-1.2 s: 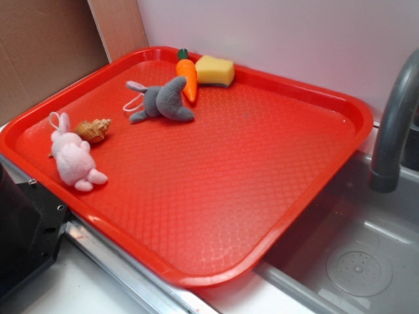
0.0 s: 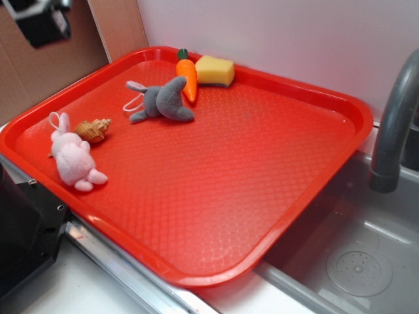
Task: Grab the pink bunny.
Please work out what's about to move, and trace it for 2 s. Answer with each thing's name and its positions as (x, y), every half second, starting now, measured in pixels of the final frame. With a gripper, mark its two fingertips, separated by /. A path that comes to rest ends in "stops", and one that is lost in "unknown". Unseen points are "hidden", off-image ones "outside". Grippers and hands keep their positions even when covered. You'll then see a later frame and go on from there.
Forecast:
pink plush bunny: (73, 157) (73, 157) (77, 153) (73, 153) (74, 130)
robot's right gripper: outside/(55, 46) (30, 124)/(86, 109) (54, 156)/(105, 148) (65, 165)/(105, 158) (71, 143)/(107, 138)

